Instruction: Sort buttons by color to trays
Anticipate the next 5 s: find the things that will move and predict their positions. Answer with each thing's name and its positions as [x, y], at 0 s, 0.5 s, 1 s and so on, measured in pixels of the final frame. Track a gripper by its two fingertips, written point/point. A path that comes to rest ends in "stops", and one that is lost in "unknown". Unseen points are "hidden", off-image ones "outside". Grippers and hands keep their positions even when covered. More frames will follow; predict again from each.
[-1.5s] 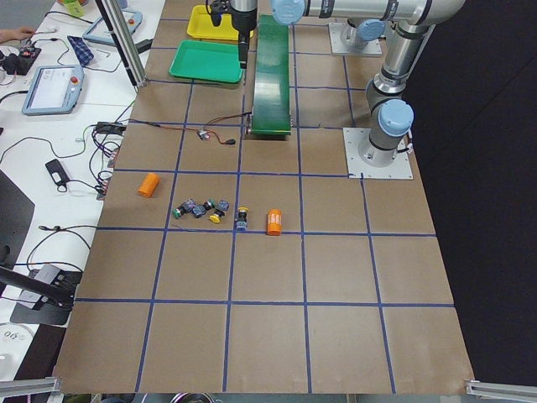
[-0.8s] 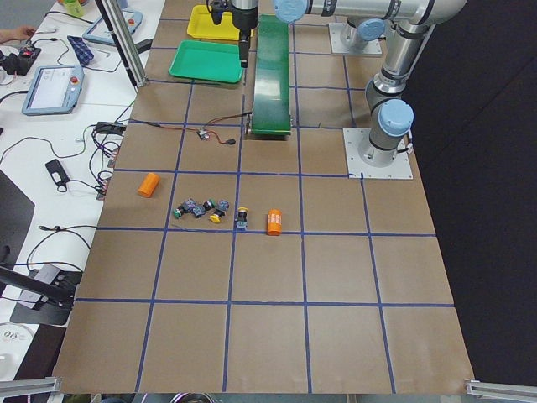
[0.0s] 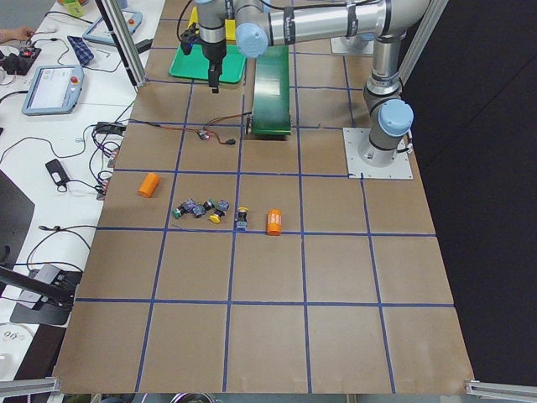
plain orange cylinder: [149, 185] [149, 185] [149, 185] [149, 185] [149, 185] [149, 185] [149, 185] [167, 166] [193, 140] [216, 125] [235, 118]
robot's left gripper: [217, 93]/[220, 76] [170, 138]/[179, 121] [143, 175]/[156, 157] [142, 186]/[156, 168] [143, 189]/[155, 171] [143, 192]/[155, 174] [144, 194]/[156, 177] [148, 192]/[159, 176] [183, 156]/[189, 138] [240, 122]/[242, 105] [265, 115]/[265, 100]

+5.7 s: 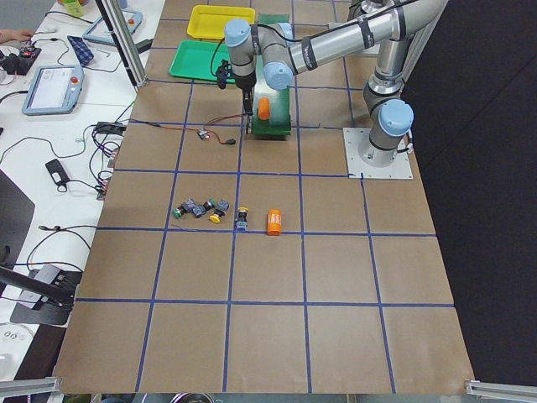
plain orange cylinder: [263, 108] [267, 105] [270, 102] [271, 99] [270, 97] [268, 94] hidden hidden hidden [269, 82] [269, 80]
orange cylinder with white print: [274, 222] [274, 222] [274, 222] [274, 222] [274, 222] [272, 218] [260, 171] [260, 145] [265, 126] [270, 108] [270, 104]
robot's left gripper: [250, 116]/[250, 98] [236, 160]/[238, 139] [262, 214]/[261, 190] [274, 229]/[273, 206] [274, 232]/[275, 210] [271, 232]/[274, 211] [258, 183]/[262, 163] [257, 124]/[260, 108] [262, 116]/[263, 101] [254, 126]/[256, 108] [233, 171]/[239, 151]

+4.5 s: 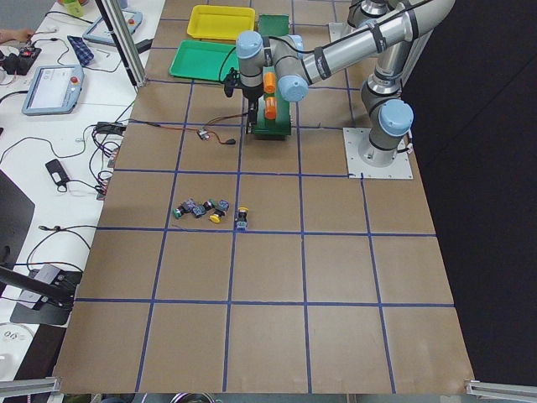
plain orange cylinder: [269, 82] [269, 80] [269, 77] [269, 74] [269, 71] [269, 69] [270, 66] [270, 65] hidden hidden [273, 55]
orange cylinder with white print: [270, 107] [270, 104] [269, 101] [269, 98] [268, 95] [268, 93] [268, 89] [269, 86] [269, 83] [269, 81] [271, 78]
yellow push button: [242, 218] [242, 218] [242, 218] [242, 218] [242, 218] [242, 218] [245, 184] [250, 151] [258, 130] [265, 109] [265, 107]
robot's left gripper: [254, 126]/[256, 108] [233, 171]/[239, 151] [228, 216]/[235, 194] [232, 226]/[238, 204] [238, 229]/[243, 207] [243, 229]/[247, 209] [247, 210]/[250, 191] [258, 138]/[259, 121] [267, 117]/[268, 102] [251, 127]/[253, 109] [210, 172]/[218, 153]

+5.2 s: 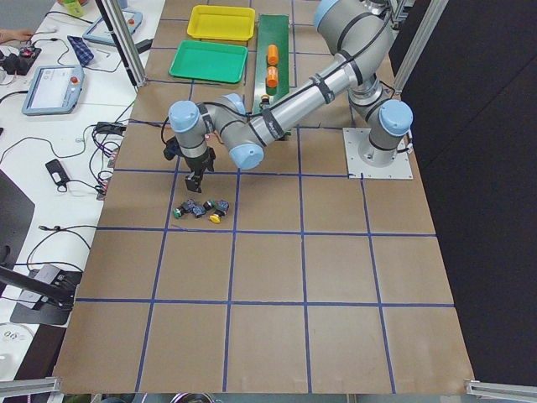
plain orange cylinder: [273, 55] [273, 52] [273, 50] [273, 48] [273, 45] [273, 43] [273, 40] [273, 38] [273, 35] [273, 33] [273, 31]
orange cylinder with white print: [272, 76] [272, 74] [272, 71] [272, 69] [273, 66] [273, 64] [273, 61] [273, 59] [273, 57] hidden hidden
yellow push button: [265, 106] [265, 103] [265, 99] [266, 96] [266, 94] [266, 91] [266, 88] [266, 86] [266, 84] hidden hidden
yellow push button: [219, 212] [219, 212] [219, 212] [219, 212] [219, 211] [220, 209] [220, 208] [223, 186] [233, 157] [255, 128] [267, 113]
robot's left gripper: [200, 190]/[212, 171] [199, 217]/[215, 199] [209, 220]/[224, 202] [216, 220]/[230, 202] [212, 219]/[227, 201] [213, 217]/[228, 199] [214, 216]/[231, 201] [213, 204]/[227, 190] [235, 162]/[242, 145] [263, 126]/[263, 110] [270, 119]/[269, 105]

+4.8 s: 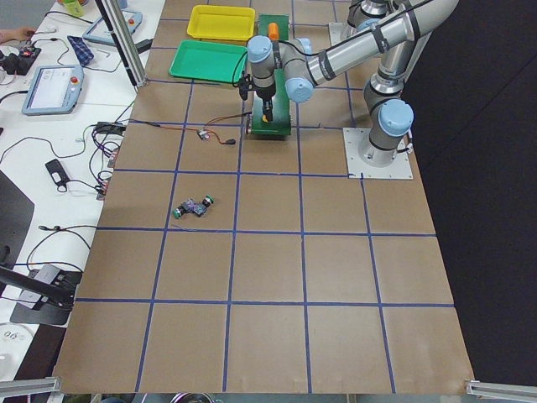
plain orange cylinder: [273, 32] [273, 30] [273, 28] [274, 25] [274, 23] [274, 21] [274, 19] [274, 18] [274, 16] [274, 14] [274, 11]
orange cylinder with white print: hidden hidden [274, 47] [274, 46] [274, 43] [274, 41] [274, 39] [274, 36] [274, 34] [274, 32] [274, 30]
yellow push button: hidden hidden [267, 72] [267, 71] [267, 68] [267, 65] [267, 63] [267, 61] [268, 59] hidden hidden
yellow push button: [267, 113] hidden hidden hidden hidden [268, 100] [268, 98] [268, 95] [268, 92] hidden hidden
green push button: [203, 207] [203, 207] [203, 207] [203, 207] [203, 207] [203, 207] [205, 204] [208, 200] [212, 195] [232, 165] [251, 135]
robot's left gripper: [270, 120]/[269, 106] [267, 118]/[265, 101] [233, 138]/[236, 120] [203, 188]/[213, 168] [199, 205]/[214, 187] [197, 209]/[212, 191] [195, 212]/[211, 195] [197, 213]/[213, 196] [210, 201]/[221, 186] [241, 156]/[246, 140] [261, 123]/[262, 109]

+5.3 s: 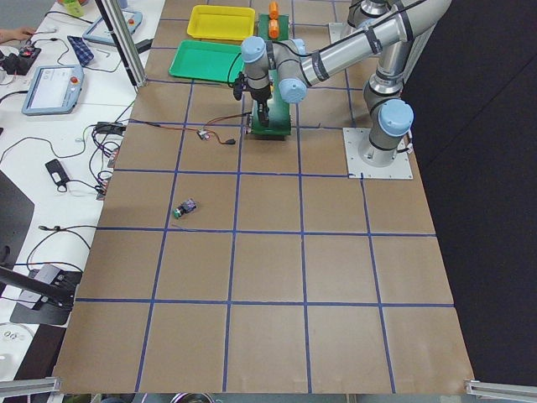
orange cylinder with white print: [274, 29] [274, 26] [274, 24] [274, 22] [274, 20] [274, 18] [274, 17] [274, 15] [274, 12] hidden hidden
yellow push button: hidden hidden hidden hidden [268, 42] [268, 40] [268, 37] [268, 35] [268, 33] [268, 31] [268, 29]
yellow push button: hidden [268, 81] [268, 79] [268, 77] [268, 74] [268, 71] [268, 69] [268, 66] hidden hidden hidden
green push button: [263, 116] [264, 116] [265, 113] [265, 111] [265, 108] [265, 105] [265, 102] [265, 99] [265, 96] hidden hidden
green push button: [185, 208] [185, 208] [185, 208] [185, 208] [185, 208] [189, 200] [195, 190] [206, 175] [248, 133] [260, 122] [265, 117]
robot's left gripper: [265, 124]/[266, 110] [255, 123]/[256, 106] [221, 143]/[226, 124] [179, 187]/[192, 169] [172, 211]/[190, 195] [181, 214]/[198, 198] [183, 213]/[199, 198] [206, 182]/[215, 166] [254, 139]/[255, 124] [268, 124]/[268, 110] [263, 124]/[262, 108]
robot's right gripper: outside outside outside outside outside [269, 6]/outside [276, 22]/[275, 9] [280, 25]/[274, 13] [278, 26]/[267, 17] [275, 30]/[260, 23] [274, 29]/[259, 25]

